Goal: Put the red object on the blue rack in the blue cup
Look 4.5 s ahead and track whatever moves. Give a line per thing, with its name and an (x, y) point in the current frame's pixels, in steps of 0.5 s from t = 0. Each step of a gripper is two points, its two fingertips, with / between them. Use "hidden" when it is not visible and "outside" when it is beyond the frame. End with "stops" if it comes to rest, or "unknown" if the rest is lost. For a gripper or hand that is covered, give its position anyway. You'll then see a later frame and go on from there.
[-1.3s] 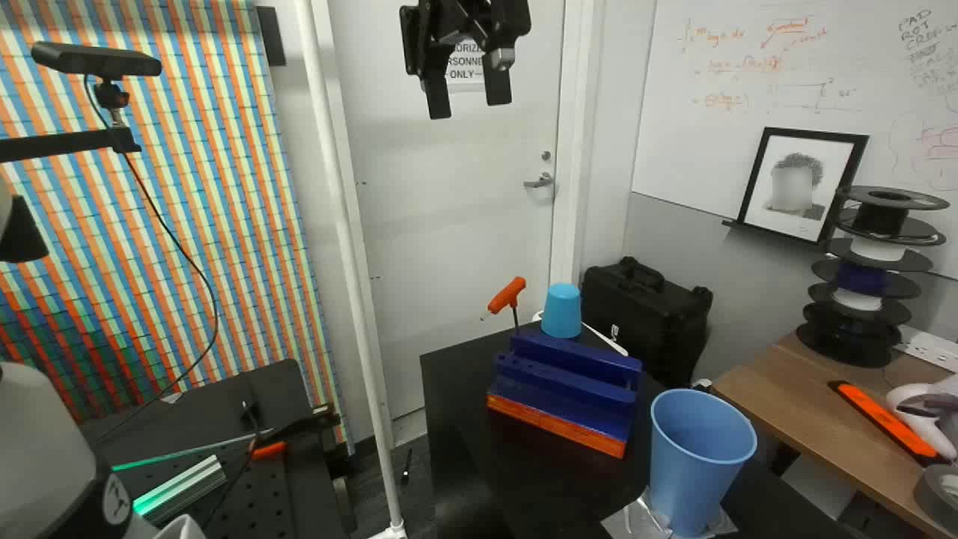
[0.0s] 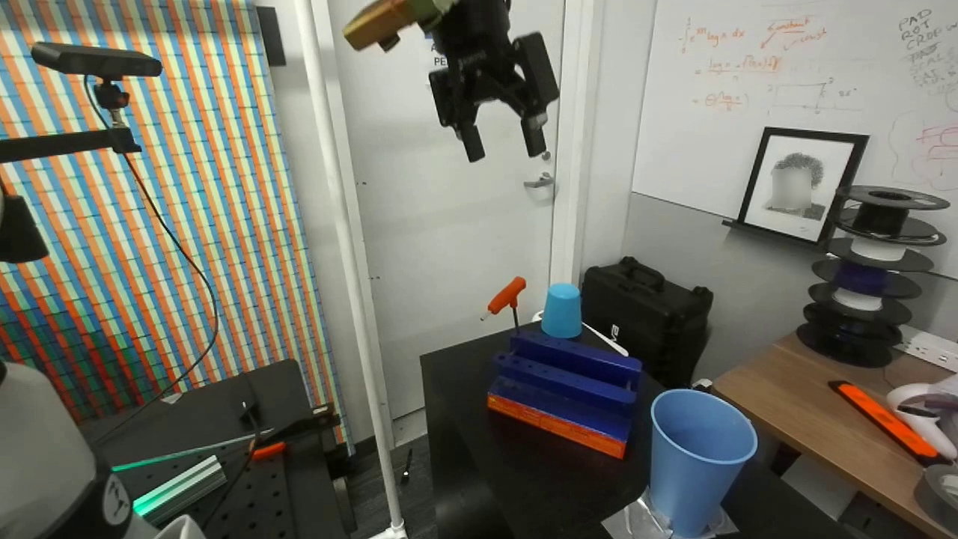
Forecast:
red T-handle hex key: (510, 302) (510, 302) (509, 305) (516, 297) (508, 290) (512, 242) (597, 224) (674, 260) (658, 346) (645, 403)
gripper: (538, 154)/(481, 161) (527, 271)/(478, 261) (523, 314)/(485, 300) (540, 292)/(527, 289) (528, 279)/(519, 275) (533, 233)/(524, 229) (616, 164)/(603, 162) (728, 243)/(711, 239) (696, 338)/(683, 330) (690, 267)/(653, 245)

